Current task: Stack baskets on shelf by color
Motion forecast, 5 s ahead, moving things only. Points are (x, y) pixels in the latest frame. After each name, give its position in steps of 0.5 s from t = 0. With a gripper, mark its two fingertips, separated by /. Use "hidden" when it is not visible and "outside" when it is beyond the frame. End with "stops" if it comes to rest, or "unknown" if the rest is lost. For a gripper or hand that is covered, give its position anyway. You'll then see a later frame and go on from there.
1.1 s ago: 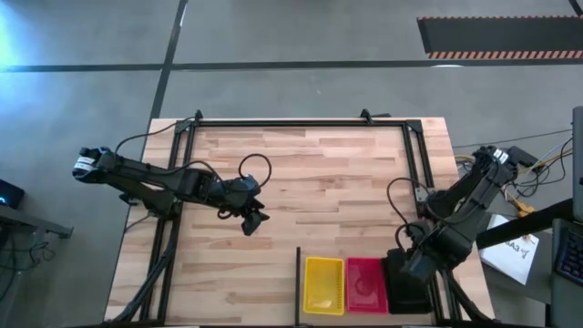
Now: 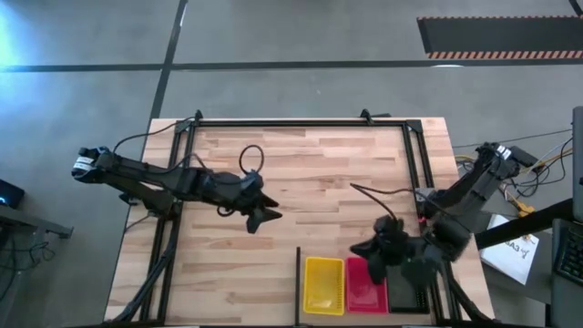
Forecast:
robot's left gripper: (278, 206)/(281, 215) (289, 189)/(291, 198) (288, 174)/(292, 181) (294, 179)/(300, 186) (301, 182)/(307, 189) (301, 178)/(307, 186) (297, 181)/(298, 185) (252, 184)/(252, 184) (231, 191)/(231, 191) (231, 199)/(231, 200) (233, 201)/(233, 201)
robot's right gripper: (352, 248)/(352, 248) (323, 221)/(323, 221) (365, 202)/(365, 202) (376, 203)/(376, 203) (369, 196)/(368, 196) stops

